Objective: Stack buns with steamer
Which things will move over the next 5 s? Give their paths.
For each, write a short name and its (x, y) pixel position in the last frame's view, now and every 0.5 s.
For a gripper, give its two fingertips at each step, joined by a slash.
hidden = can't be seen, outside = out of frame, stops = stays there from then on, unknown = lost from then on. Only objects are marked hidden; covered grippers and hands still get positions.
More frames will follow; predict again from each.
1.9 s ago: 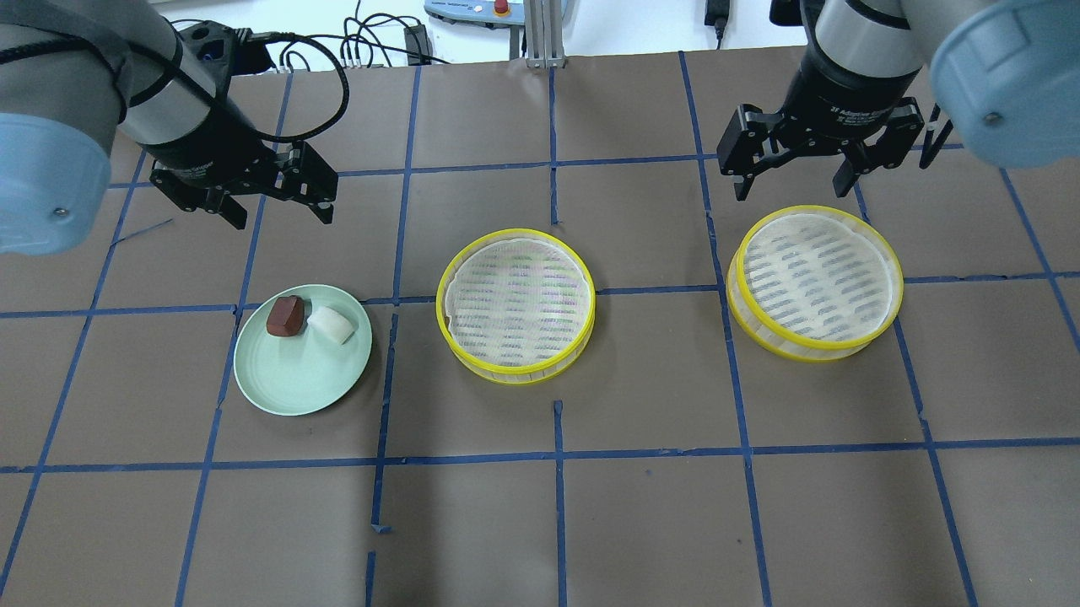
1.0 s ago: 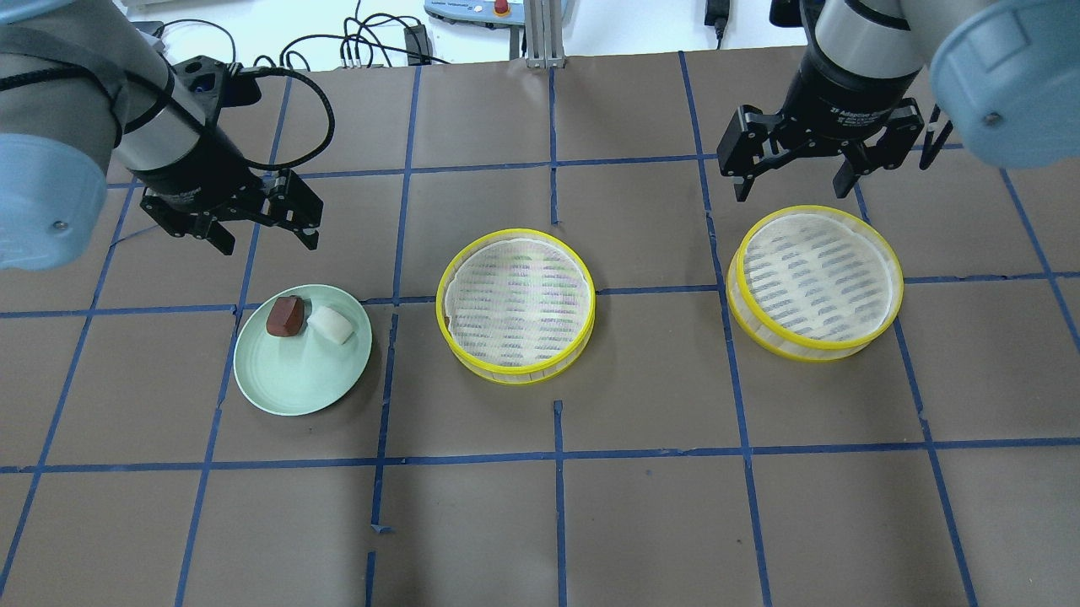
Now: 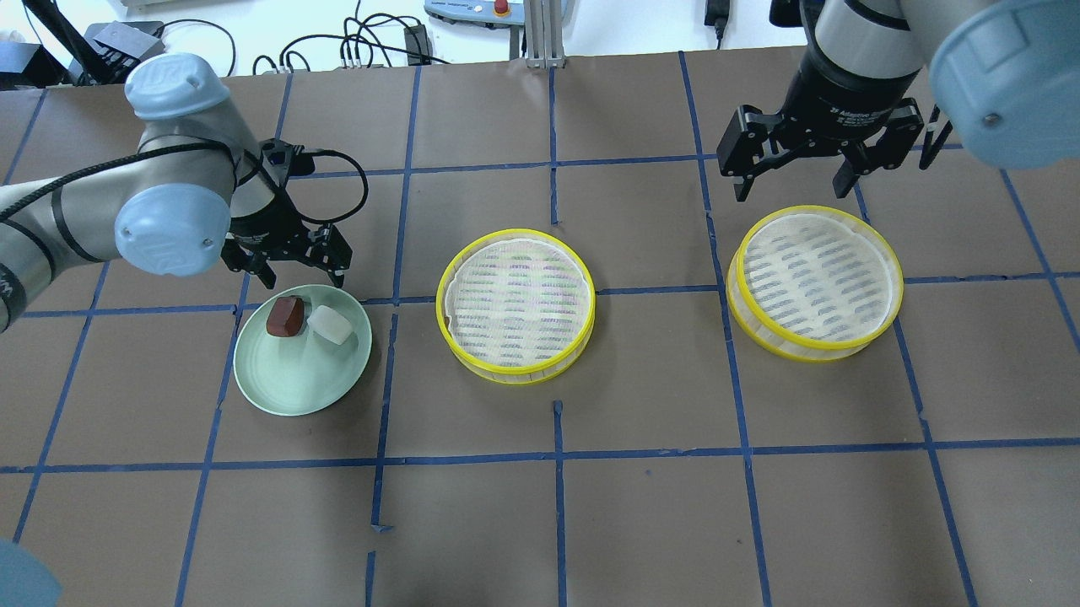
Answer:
white bun: (332, 325) (332, 325) (332, 324) (328, 312) (314, 272) (346, 246) (450, 240) (488, 249) (491, 261) stops
robot's left gripper: (271, 288)/(335, 286) (290, 323)/(351, 321) (303, 336)/(346, 335) (320, 324)/(323, 324) (299, 277)/(302, 277) (343, 246)/(346, 246) (444, 245)/(447, 245) (486, 260)/(490, 259) (468, 264)/(519, 253) (376, 219)/(443, 212) (246, 199)/(325, 191)
robot's right gripper: (742, 194)/(832, 192) (742, 194)/(832, 192) (742, 193)/(833, 191) (749, 194)/(839, 192) (756, 202)/(843, 202) (803, 212)/(881, 214) (856, 230)/(921, 227) (863, 256)/(925, 249) (859, 282)/(913, 277) (878, 286)/(889, 285) (885, 278)/(890, 277)

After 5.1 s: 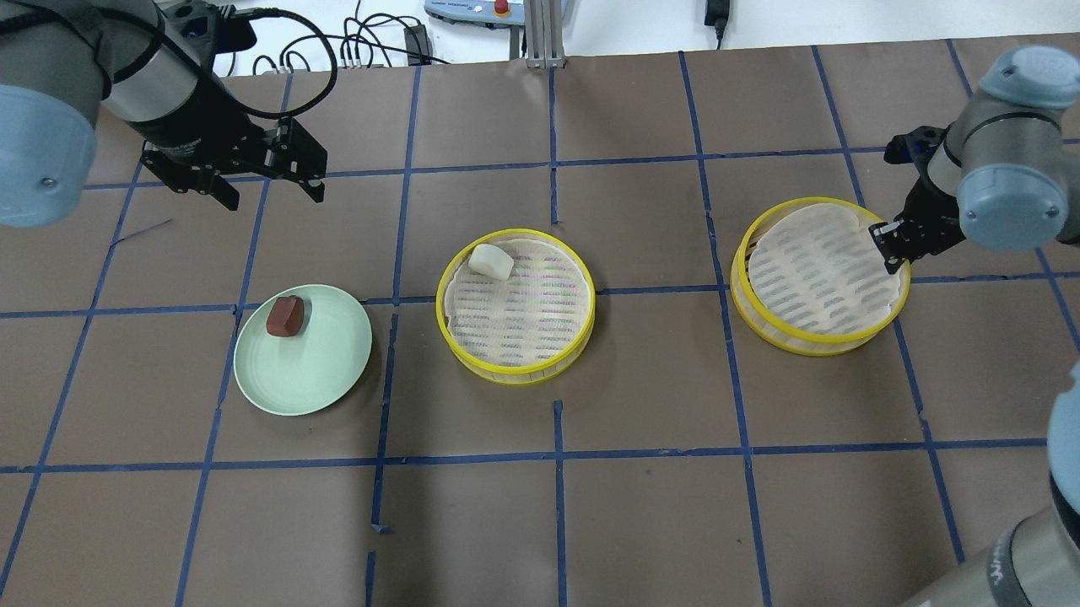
yellow-rimmed steamer basket: (820, 275) (783, 240) (648, 224) (568, 241) (512, 269) (507, 276) (509, 281) stops
robot's left gripper: (238, 203)/(318, 194) (219, 222)/(303, 217) (227, 236)/(311, 232) stops
robot's right gripper: (885, 270)/(891, 270) (853, 236)/(859, 235) (723, 236)/(729, 237) (607, 271)/(613, 271) (585, 283)/(591, 284) (586, 286)/(592, 287) (589, 293)/(595, 293) stops

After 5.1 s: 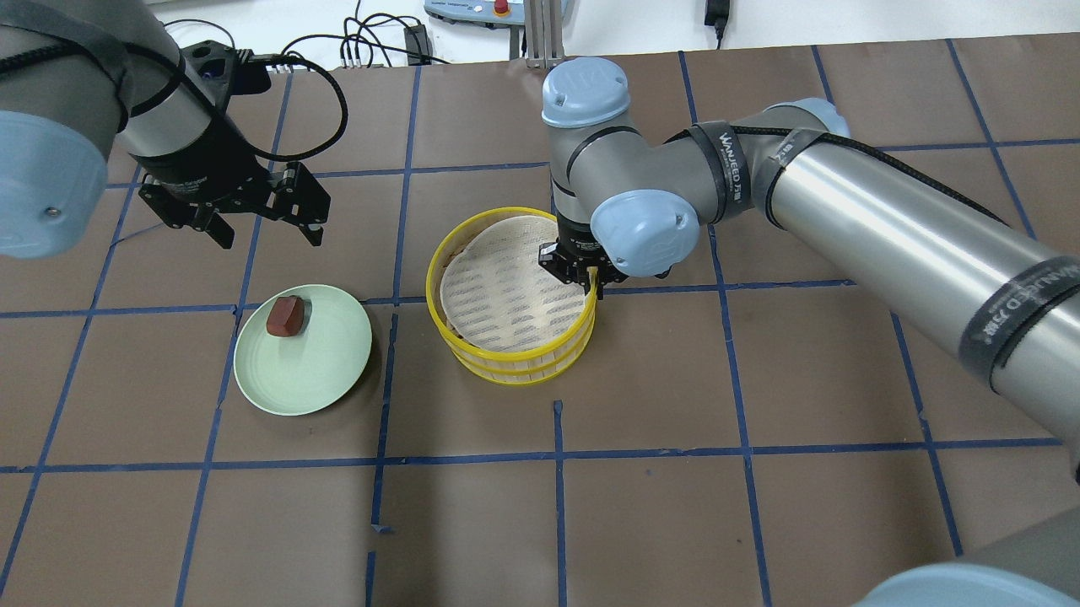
robot's left gripper: (232, 242)/(316, 239) (232, 242)/(316, 238) (232, 239)/(315, 236) (231, 238)/(314, 235) (223, 237)/(306, 237) (205, 256)/(284, 256) (228, 279)/(296, 278) (256, 304)/(316, 303) (252, 323)/(309, 324) (263, 336)/(299, 337) (267, 316)/(273, 317)
robot's right gripper: (585, 297)/(598, 297) (566, 251)/(632, 253) (674, 214)/(762, 214) (729, 204)/(820, 200) stops

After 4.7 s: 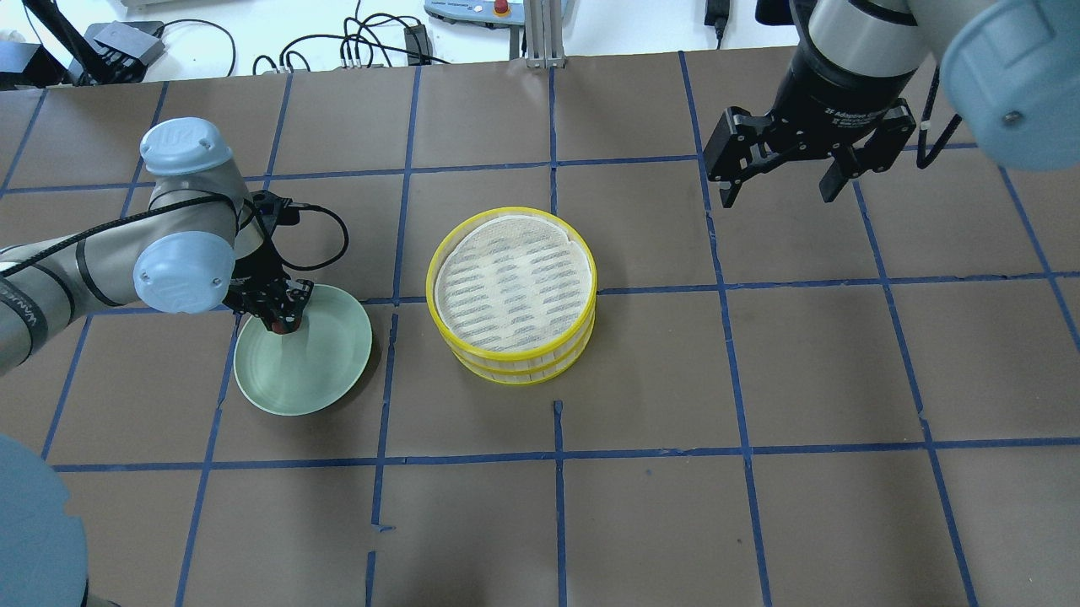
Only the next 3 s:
brown bun: (283, 314) (279, 300) (282, 286) (381, 275) (479, 264) (500, 264) (498, 263)
robot's left gripper: (262, 332)/(292, 334) (265, 301)/(271, 301) (350, 261)/(357, 261) (443, 260)/(452, 259) (425, 267)/(481, 263) (325, 222)/(399, 223) (202, 210)/(288, 207)

